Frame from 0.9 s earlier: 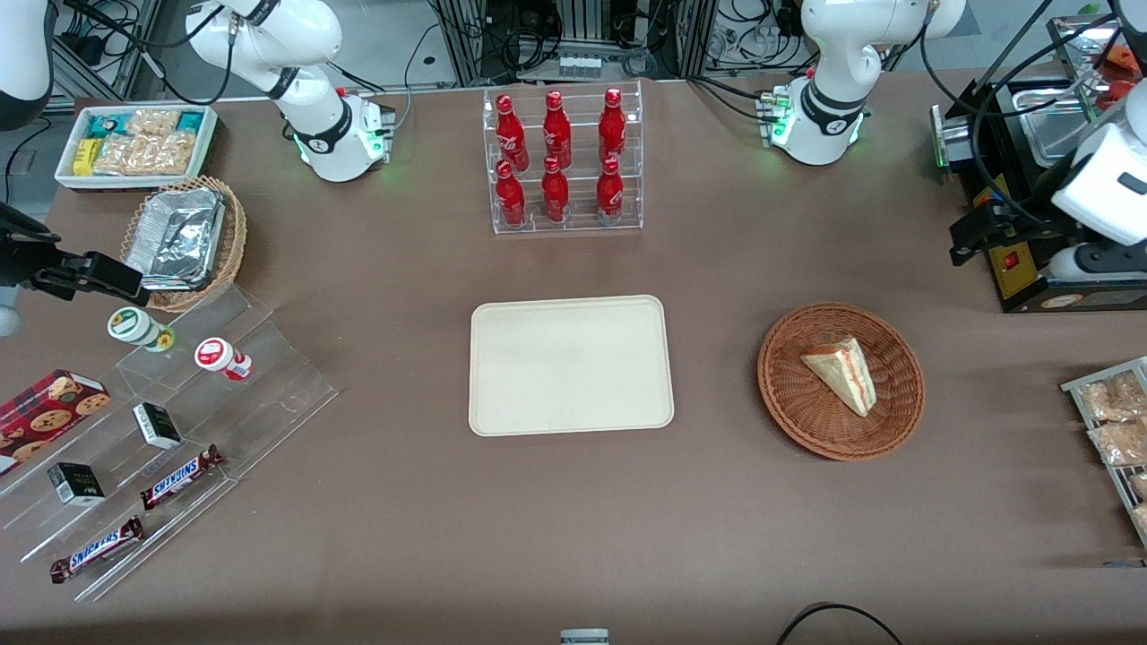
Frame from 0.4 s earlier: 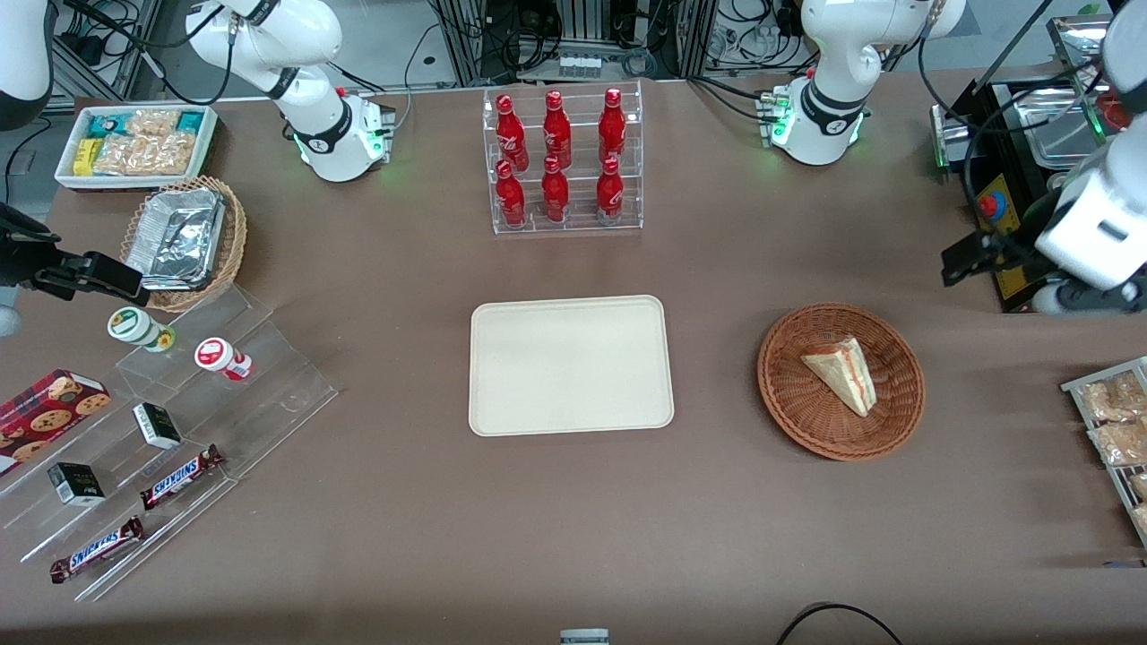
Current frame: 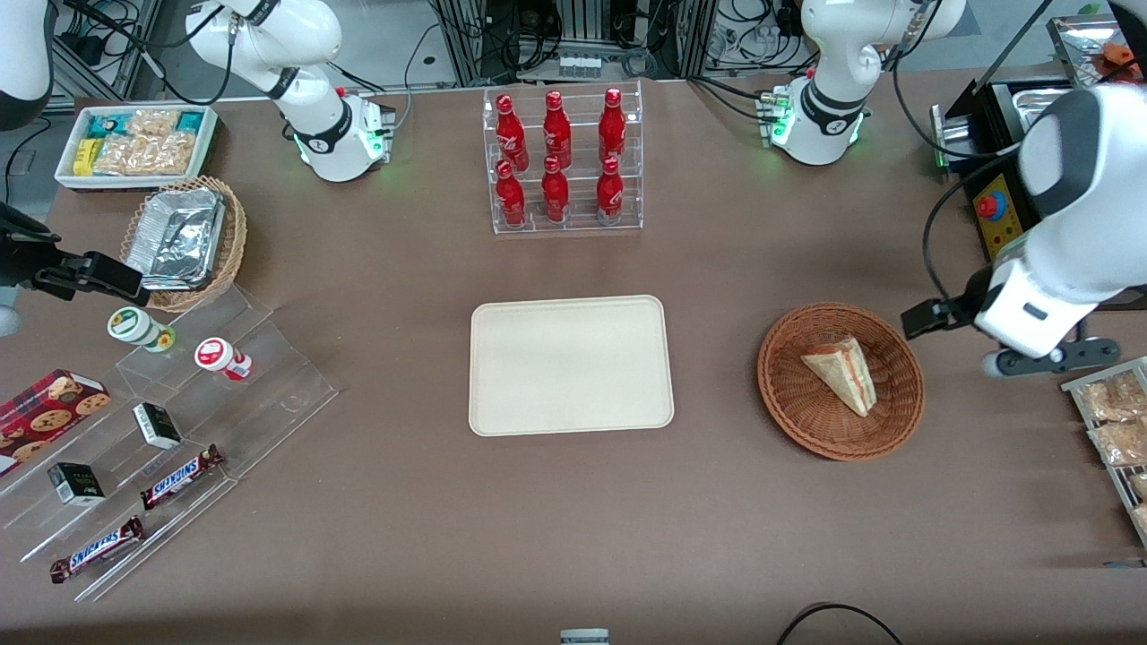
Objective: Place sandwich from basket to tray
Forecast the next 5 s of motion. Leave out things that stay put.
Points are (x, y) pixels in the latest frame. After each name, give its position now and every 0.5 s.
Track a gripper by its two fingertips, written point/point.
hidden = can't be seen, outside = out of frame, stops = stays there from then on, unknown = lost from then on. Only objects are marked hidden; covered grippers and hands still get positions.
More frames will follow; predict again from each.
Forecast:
triangular sandwich: (844, 373) (844, 373) (844, 373) (844, 373) (844, 373) (810, 371) (756, 368) (703, 366) (615, 363) (582, 360) (571, 357)
gripper: (909, 334)/(972, 324) (873, 365)/(918, 339) (841, 355)/(882, 329) (828, 365)/(865, 339) (823, 371)/(857, 347) (836, 368)/(848, 359) (840, 347)/(849, 342) (695, 334)/(706, 332) (601, 332)/(611, 331) (570, 342)/(579, 342) (564, 340)/(573, 340)

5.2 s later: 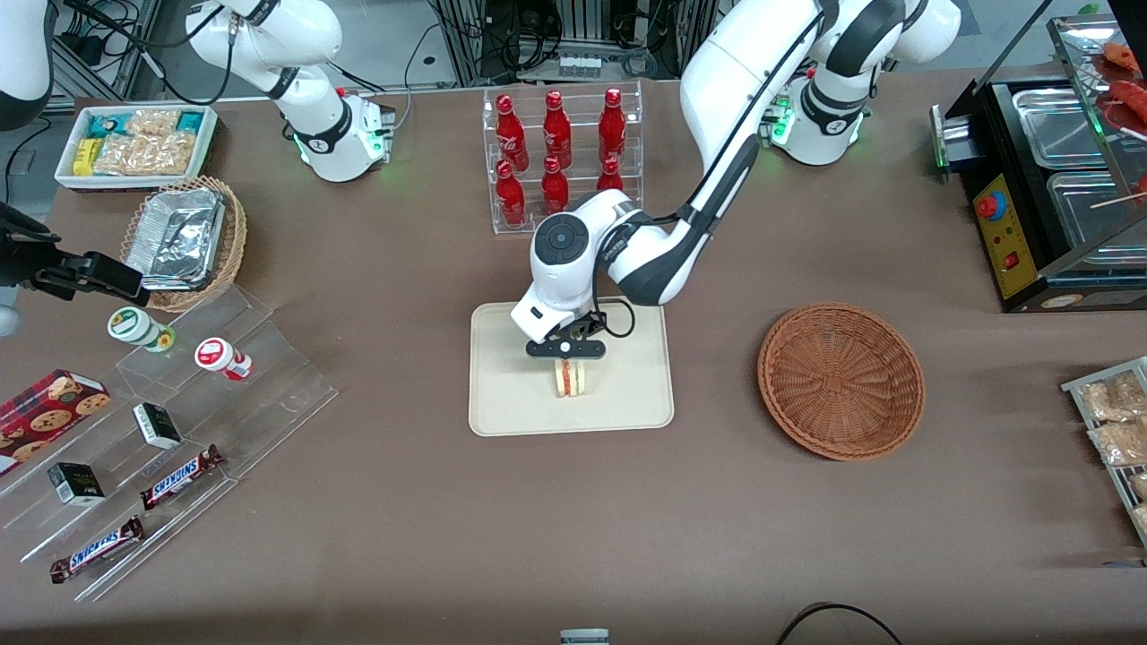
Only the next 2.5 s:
gripper: (565, 339)/(573, 339) (551, 341)/(581, 341) (560, 338)/(615, 335) (698, 334)/(762, 325) (832, 308)/(905, 305) (933, 273)/(1011, 273)

